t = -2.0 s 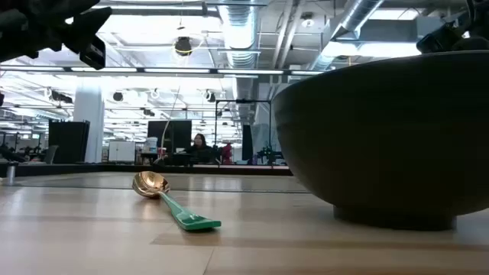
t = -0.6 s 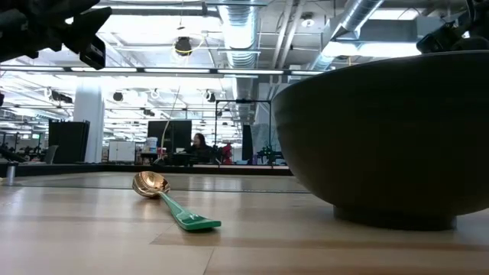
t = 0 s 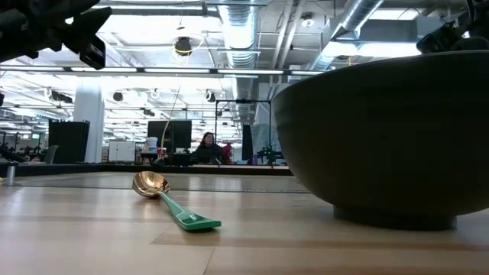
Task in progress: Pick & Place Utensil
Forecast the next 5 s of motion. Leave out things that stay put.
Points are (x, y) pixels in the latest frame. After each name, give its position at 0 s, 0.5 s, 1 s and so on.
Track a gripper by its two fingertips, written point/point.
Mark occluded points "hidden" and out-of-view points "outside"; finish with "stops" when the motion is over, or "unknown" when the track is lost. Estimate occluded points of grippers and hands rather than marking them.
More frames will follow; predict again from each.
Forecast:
dark bowl: (397, 139) (397, 139) (397, 139) (397, 139) (397, 139) (397, 139) (397, 139) (397, 139) (399, 139) (410, 130) (399, 87)
robot's left gripper: (109, 10)/outside (109, 10)/outside (109, 6)/outside outside outside outside (178, 11)/outside (181, 18)/(173, 4) stops
robot's right gripper: (378, 95)/(376, 96) (378, 95)/(376, 96) (378, 95)/(376, 96) (374, 80)/(373, 83) outside outside/(326, 2) (319, 29)/(306, 49) (330, 100)/(312, 117) (336, 137)/(317, 148) (334, 141)/(328, 145) (318, 121)/(316, 123)

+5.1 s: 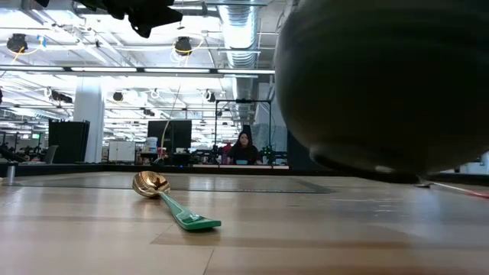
dark bowl: (393, 75) (370, 52) (280, 43) (245, 72) (230, 95) (221, 116) (211, 137) (207, 136) (199, 144) (191, 153) (188, 156)
robot's left gripper: (181, 17)/(173, 3) (181, 17)/(173, 3) (182, 16)/(173, 2) (182, 16)/(173, 2) (182, 14)/outside (183, 12)/outside (178, 32)/(170, 20) (171, 48)/(168, 42) stops
robot's right gripper: (313, 113)/(312, 114) (294, 101)/(293, 102) (253, 75)/(253, 76) (243, 78)/(243, 78) (230, 86)/(231, 86) (213, 116)/(214, 116) (222, 135)/(222, 135) (221, 135)/(221, 135) (212, 146)/(212, 146) (205, 146)/(206, 147) (203, 145)/(208, 148)

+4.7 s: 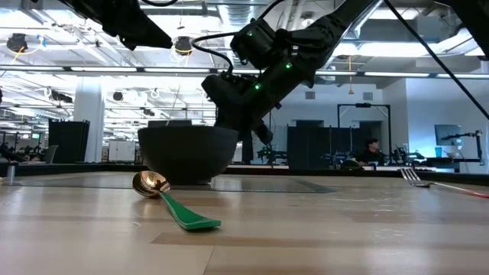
robot's right gripper: (204, 145)/(207, 147) (202, 141)/(207, 143) (203, 94)/(207, 99) (255, 80)/(259, 84) (330, 101)/(333, 104) (382, 103)/(386, 102) (429, 94)/(434, 91) (448, 141)/(456, 141) (437, 171)/(446, 170) (439, 194)/(449, 192) (438, 193)/(439, 193)

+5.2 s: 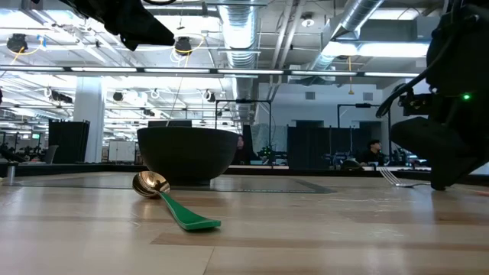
orange-handled fork: (442, 185) (416, 170) (357, 154) (317, 117) (295, 82) (274, 99) (254, 124) (245, 123) (237, 126) (234, 137) (231, 140)
robot's left gripper: (174, 42)/(172, 38) (174, 41)/(173, 37) (174, 41)/(173, 36) (177, 68)/(175, 65) (182, 79)/(182, 79) (184, 75)/(184, 75) (181, 75)/(181, 75) (159, 121)/(159, 121) (154, 130)/(154, 130) (156, 127)/(156, 127) (157, 126)/(157, 126)
robot's right gripper: (436, 194)/(438, 193) (398, 173)/(398, 173) (341, 158)/(341, 158) (293, 113)/(293, 113) (278, 82)/(278, 82) (260, 98)/(260, 98) (241, 127)/(241, 127) (231, 114)/(231, 115) (222, 132)/(223, 133) (225, 137)/(226, 138) (220, 140)/(223, 144)

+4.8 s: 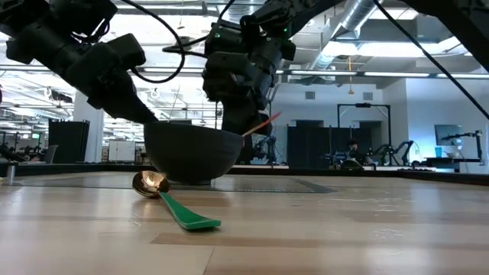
robot's left gripper: (158, 125)/(158, 125) (157, 126)/(157, 126) (162, 116)/(162, 116) (177, 88)/(176, 85) (182, 53)/(180, 47) outside (203, 15)/(198, 7) (165, 98)/(151, 92) (177, 132)/(163, 129) (180, 187)/(167, 187) (162, 203)/(149, 204)
robot's right gripper: (223, 144)/(225, 147) (210, 121)/(212, 124) (197, 54)/(198, 57) (212, 20)/(212, 23) (257, 5)/(256, 9) (312, 8)/(311, 12) (326, 28)/(325, 32) (324, 32)/(323, 37) stops

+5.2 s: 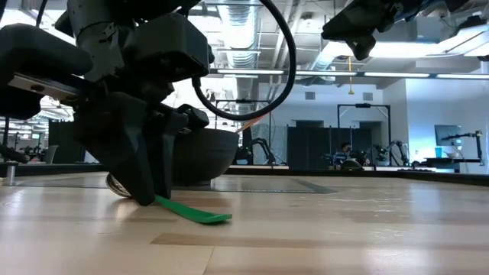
green-handled gold spoon: (166, 200) (190, 117) (208, 81) (221, 77) (214, 101) (206, 122) (207, 130) (209, 135) (211, 140) (212, 142) (212, 144)
robot's left gripper: (162, 205)/(150, 206) (176, 162)/(175, 162) (221, 15)/(220, 15) (229, 61)/(229, 61) (216, 102)/(216, 102) (202, 127)/(202, 127) (203, 129)/(203, 129) (206, 134)/(206, 134) (207, 146)/(207, 146) (209, 140)/(209, 140) (214, 132)/(214, 131)
robot's right gripper: (323, 30)/(322, 35) (323, 31)/(322, 35) (323, 31)/(322, 35) (321, 52)/(320, 56) (308, 78)/(307, 81) (302, 81)/(301, 83) (300, 78)/(299, 81) (299, 78)/(299, 80) stops

